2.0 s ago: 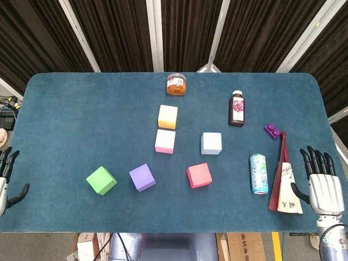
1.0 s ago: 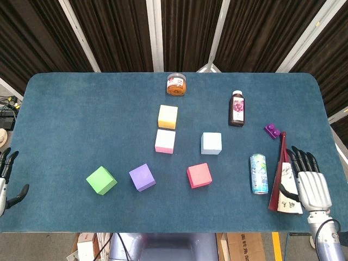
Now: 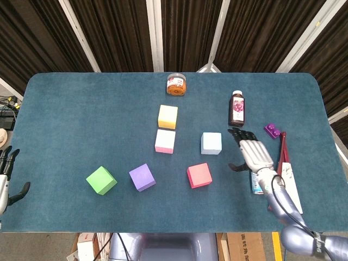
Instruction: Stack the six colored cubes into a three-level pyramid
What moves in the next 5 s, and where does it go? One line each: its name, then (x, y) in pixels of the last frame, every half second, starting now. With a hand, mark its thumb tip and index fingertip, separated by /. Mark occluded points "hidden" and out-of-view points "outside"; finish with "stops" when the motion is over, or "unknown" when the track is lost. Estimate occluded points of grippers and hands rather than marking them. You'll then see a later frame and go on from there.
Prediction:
light blue cube: (211, 144) (211, 144) (211, 144) (211, 144) (211, 144) (209, 144) (203, 144) (195, 144) (188, 143) (185, 144) (184, 144)
right robot hand: (229, 164)/(228, 130) (214, 166)/(212, 131) (212, 159)/(212, 128) (211, 157)/(210, 129) (210, 154)/(209, 129) (208, 153)/(207, 131) (201, 152)/(200, 130) (192, 153)/(192, 130) (185, 151)/(186, 129) (181, 152)/(182, 129) (180, 152)/(181, 130)

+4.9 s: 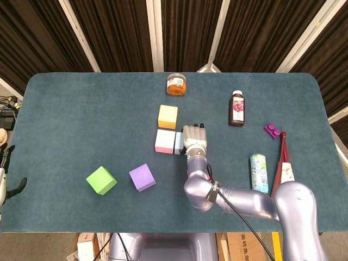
left robot hand: (26, 178)/(15, 146) (26, 178)/(14, 146) (25, 178)/(14, 145) (25, 178)/(13, 146) (24, 175)/(12, 142) (35, 161)/(29, 126) (66, 136)/(70, 100) (98, 127)/(107, 94) (131, 127)/(139, 97) (151, 129)/(160, 99) (157, 127)/(165, 96)
right robot hand: (181, 152)/(182, 129) (179, 153)/(181, 130) (179, 153)/(180, 130) (179, 153)/(182, 123) (181, 153)/(182, 121) (234, 145)/(242, 110) (263, 158)/(271, 123) (270, 175)/(277, 141) (273, 175)/(284, 141) (278, 172)/(291, 140) (279, 171)/(292, 140)

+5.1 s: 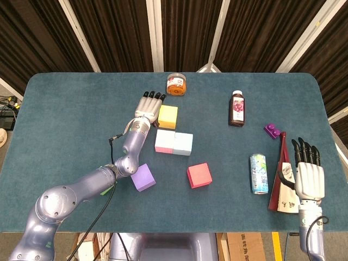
yellow cube: (167, 117) (167, 117) (167, 117) (167, 116) (167, 112) (156, 109) (119, 114) (127, 122) (132, 129) (136, 133) (144, 136)
left robot hand: (158, 127)/(166, 95) (163, 128)/(171, 99) (165, 127)/(172, 101) (167, 126)/(173, 102) (165, 120)/(172, 97) (152, 117)/(160, 93) (115, 122)/(123, 98) (124, 130)/(132, 107) (130, 137)/(137, 115) (134, 141)/(141, 119) (141, 143)/(148, 122)

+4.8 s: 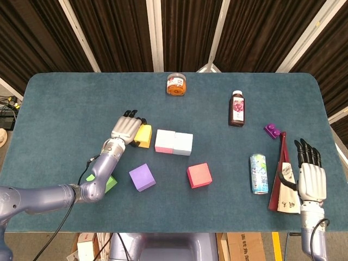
yellow cube: (142, 135) (146, 137) (148, 138) stops
left robot hand: (139, 143)/(146, 121) (144, 144)/(151, 122) (145, 145)/(152, 123) (146, 146)/(153, 124) (146, 147)/(154, 125) (147, 147)/(155, 125) (144, 147)/(153, 122) (140, 147)/(150, 118) (140, 149)/(151, 119) (144, 150)/(156, 120) (148, 149)/(160, 120)
right robot hand: (279, 172)/(295, 140) (281, 171)/(298, 140) (282, 171)/(299, 140) stops

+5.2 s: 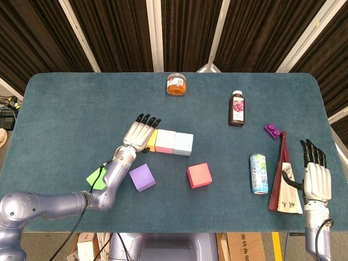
left robot hand: (149, 149)/(161, 120) (150, 148)/(162, 119) (151, 150)/(163, 121) (147, 148)/(160, 119) (113, 140)/(119, 103) (57, 149)/(48, 111) (39, 167)/(25, 131) stops
right robot hand: (283, 171)/(301, 140) (283, 172)/(300, 141) (283, 172)/(300, 141) (282, 172)/(299, 141) (275, 176)/(287, 144) (253, 186)/(254, 151) (227, 192)/(217, 159) (210, 187)/(198, 159) (204, 185)/(193, 161) (202, 184)/(193, 161) (202, 183)/(193, 161)

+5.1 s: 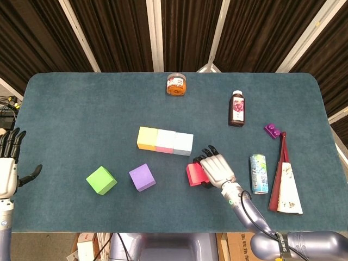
red cube: (198, 173) (204, 164) (200, 145) (182, 132) (175, 132) (175, 135) stops
right robot hand: (202, 183)/(194, 160) (207, 175)/(200, 151) (200, 157)/(198, 127) (183, 144)/(184, 115) (175, 143)/(176, 116) (176, 146)/(176, 119) (175, 145)/(176, 119) (174, 146)/(175, 120) stops

